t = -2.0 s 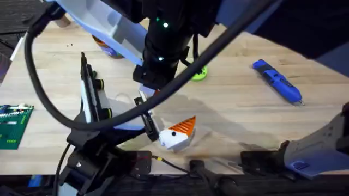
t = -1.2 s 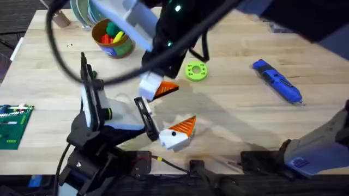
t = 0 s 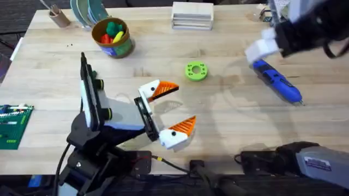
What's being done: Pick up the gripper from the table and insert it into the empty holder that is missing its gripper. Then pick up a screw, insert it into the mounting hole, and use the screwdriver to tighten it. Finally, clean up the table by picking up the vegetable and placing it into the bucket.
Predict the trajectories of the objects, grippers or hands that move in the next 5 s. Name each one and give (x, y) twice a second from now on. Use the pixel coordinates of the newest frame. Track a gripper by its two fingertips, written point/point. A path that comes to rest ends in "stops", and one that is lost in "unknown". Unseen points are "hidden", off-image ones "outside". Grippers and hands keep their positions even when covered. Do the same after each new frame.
left gripper: (179, 87)/(196, 115) (185, 98)/(189, 103) stops
right gripper: (252, 66)/(271, 48) (262, 65)/(278, 48) (273, 63)/(286, 46) (275, 69)/(287, 51) (268, 75)/(279, 57) (262, 75)/(273, 59) (260, 77)/(272, 61) (258, 78)/(270, 62) (258, 79)/(270, 63) (258, 79)/(269, 65) (258, 78)/(267, 67)

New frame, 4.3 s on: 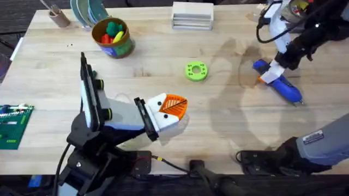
blue electric screwdriver: (279, 82) (279, 82) (279, 83) (279, 83) (289, 64) (303, 48) (330, 42) (306, 45) (269, 49) (234, 50) (205, 40)
right gripper: (258, 79)/(269, 64) (258, 79)/(268, 66) (258, 78)/(266, 68) (258, 77)/(265, 69) (271, 56)/(277, 49) (287, 39)/(292, 31) (313, 33)/(318, 23) (293, 39)/(300, 25) (261, 47)/(271, 30) (230, 51)/(242, 31) (202, 36)/(216, 16)

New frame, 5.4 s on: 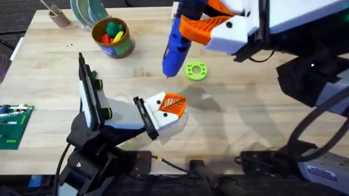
blue electric screwdriver: (182, 32) (169, 39) (162, 44) (159, 48) (158, 52) (157, 51) (178, 50) (204, 49) (230, 49) hidden hidden
right gripper: (181, 24)/(195, 4) (164, 38)/(177, 13) (155, 47)/(167, 19) (150, 54)/(162, 22) (149, 58)/(161, 26) (148, 57)/(160, 25) (168, 55)/(176, 28) (192, 52)/(197, 32) (216, 49)/(218, 35) (216, 52)/(217, 36) (214, 58)/(219, 26)

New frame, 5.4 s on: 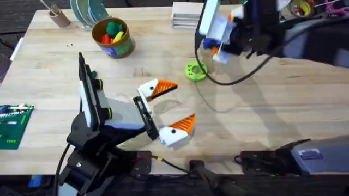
left gripper: (178, 85)/(195, 113) (175, 82)/(194, 109) (142, 69)/(170, 85) (51, 45)/(92, 43) (14, 42)/(59, 35) (23, 54)/(66, 46) (34, 68)/(72, 57) (45, 82)/(78, 69) (58, 80)/(91, 71) (75, 84)/(104, 78) (80, 85)/(106, 80)
right gripper: (213, 52)/(228, 19) (220, 47)/(228, 24) (224, 43)/(227, 29) (223, 42)/(227, 33) (224, 43)/(227, 39) (225, 44)/(226, 41) (225, 44)/(226, 41) (225, 44)/(226, 41) (225, 44)/(226, 41) (225, 52)/(226, 49) (225, 53)/(226, 51)

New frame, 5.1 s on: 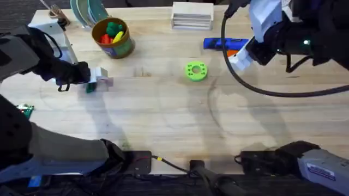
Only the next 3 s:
green toy vegetable bundle: (91, 81) (87, 76) (83, 71) (90, 51) (97, 32) (103, 33) hidden
left gripper: (80, 84)/(105, 79) (80, 78)/(96, 74) (81, 71)/(87, 69) (87, 53)/(94, 49) (94, 35)/(100, 30) (97, 38)/(111, 26) (99, 42)/(129, 30)
right gripper: (225, 53)/(226, 51) (225, 53)/(226, 51) (225, 53)/(226, 51) (225, 52)/(226, 49) (225, 50)/(226, 48) (223, 51)/(225, 47) (226, 45)/(227, 41)

